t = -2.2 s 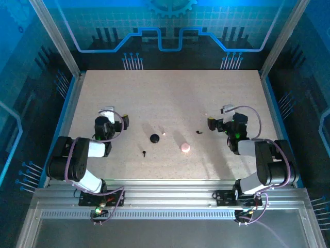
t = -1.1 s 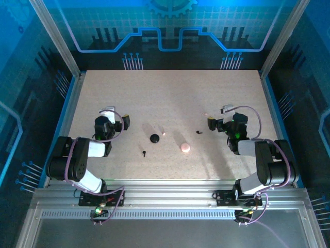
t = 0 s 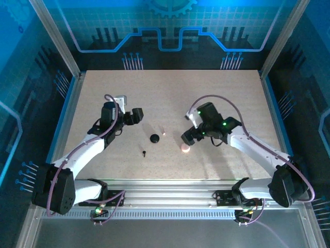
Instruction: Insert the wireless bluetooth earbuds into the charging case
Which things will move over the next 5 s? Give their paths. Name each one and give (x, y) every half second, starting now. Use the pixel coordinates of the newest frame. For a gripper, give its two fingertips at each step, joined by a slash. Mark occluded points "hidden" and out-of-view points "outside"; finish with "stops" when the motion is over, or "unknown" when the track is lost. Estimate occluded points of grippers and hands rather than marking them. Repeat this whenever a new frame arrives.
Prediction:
pink charging case: (186, 148) hidden (186, 148) hidden (186, 148) hidden hidden hidden hidden hidden (166, 131)
robot's left gripper: (126, 111)/(140, 110) (126, 123)/(141, 120) (122, 125)/(137, 121) (121, 124)/(136, 120) (121, 124)/(136, 120) (129, 123)/(140, 121) (149, 129)/(155, 133) (163, 134)/(167, 142) (163, 131)/(167, 139) (162, 129)/(166, 136) (164, 131)/(165, 134)
robot's right gripper: (185, 136)/(199, 125) (185, 153)/(190, 140) (183, 152)/(188, 140) (184, 152)/(190, 140) (184, 151)/(188, 141) (184, 147)/(188, 140) (176, 131)/(184, 129) (170, 129)/(177, 130) (163, 132)/(170, 132) (161, 130)/(168, 131) (160, 129)/(169, 130)

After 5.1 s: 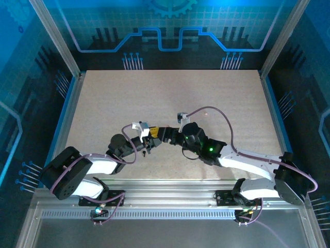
pink charging case: (166, 131) (167, 135) (168, 139) (168, 140) (168, 141) (172, 144) (172, 147) (170, 150) stops
robot's left gripper: (163, 131)/(165, 133) (165, 135)/(166, 137) (166, 140)/(167, 143) (166, 141)/(166, 144) (166, 140)/(167, 146) (164, 140)/(166, 151) (166, 145)/(168, 157) (167, 147)/(168, 156) (167, 149)/(168, 152) (167, 147)/(168, 151) (167, 146)/(168, 153)
robot's right gripper: (159, 129)/(170, 130) (176, 130)/(186, 121) (179, 149)/(180, 134) (172, 147)/(171, 135) (171, 143)/(170, 139) (179, 143)/(178, 140) (175, 149)/(174, 146) (172, 151)/(171, 148) (171, 152)/(169, 145) (173, 151)/(172, 143) (173, 149)/(172, 146)

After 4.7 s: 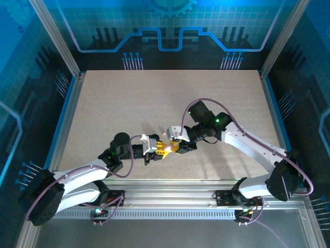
pink charging case: (168, 148) (168, 148) (167, 147) (168, 147) (168, 146) (168, 145) (167, 144) (157, 136) (148, 128) (138, 120) (134, 121)
robot's left gripper: (168, 148)/(168, 151) (167, 145)/(168, 153) (167, 145)/(169, 154) (168, 147)/(168, 151) (168, 147)/(168, 151) (167, 146)/(168, 150) (167, 146)/(168, 150) (165, 140)/(166, 143) (154, 129)/(156, 132) (139, 124)/(141, 125) (134, 124)/(137, 125)
robot's right gripper: (173, 151)/(171, 145) (173, 149)/(172, 146) (172, 147)/(171, 144) (172, 148)/(171, 145) (170, 149)/(168, 139) (170, 147)/(169, 137) (172, 138)/(172, 129) (173, 135)/(175, 125) (172, 125)/(177, 118) (169, 122)/(176, 118) (164, 128)/(172, 127)

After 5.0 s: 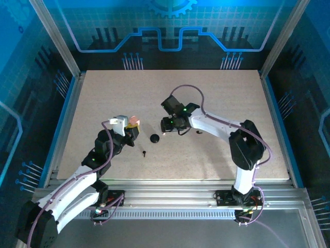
pink earbud: (164, 133) (164, 133) hidden hidden hidden hidden (186, 148) stops
robot's right gripper: (165, 128)/(173, 127) (161, 130)/(168, 129) (162, 132)/(168, 132) (165, 132)/(169, 132) (176, 139)/(180, 139) (181, 148)/(185, 145) (182, 144)/(185, 141) (177, 138)/(182, 137) (178, 142)/(183, 142) (177, 145)/(182, 145) (179, 150)/(183, 150)

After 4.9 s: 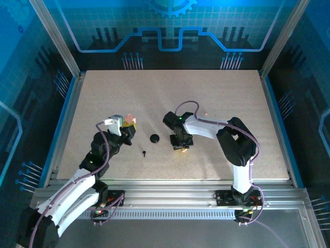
pink charging case: (130, 119) (130, 120) (130, 120) (130, 120) (130, 120) (131, 120) (131, 120) (136, 123) (154, 129) (164, 134) (164, 134)
robot's left gripper: (131, 122)/(133, 123) (131, 122)/(133, 123) (131, 123)/(134, 123) (131, 123)/(134, 123) (131, 123)/(134, 123) (131, 123)/(134, 124) (131, 123)/(134, 124) (136, 126)/(139, 127) (155, 132)/(157, 134) (164, 136)/(165, 139) (165, 136)/(166, 138)
robot's right gripper: (178, 149)/(182, 148) (179, 152)/(184, 151) (188, 143)/(194, 142) (184, 145)/(190, 144) (184, 147)/(189, 146) (185, 149)/(189, 147) (186, 150)/(189, 149) (188, 144)/(191, 144) (184, 134)/(187, 133) (177, 134)/(179, 132) (166, 134)/(168, 132)

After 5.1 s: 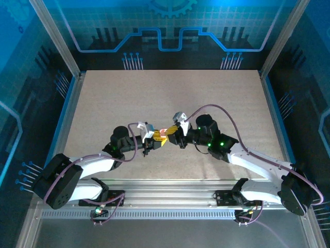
robot's right gripper: (166, 134)/(167, 131) (164, 132)/(166, 130) (164, 132)/(166, 130) (164, 134)/(167, 130) (167, 133)/(172, 125) (173, 143)/(177, 132) (173, 146)/(174, 136) (170, 146)/(171, 137) (168, 145)/(168, 139) stops

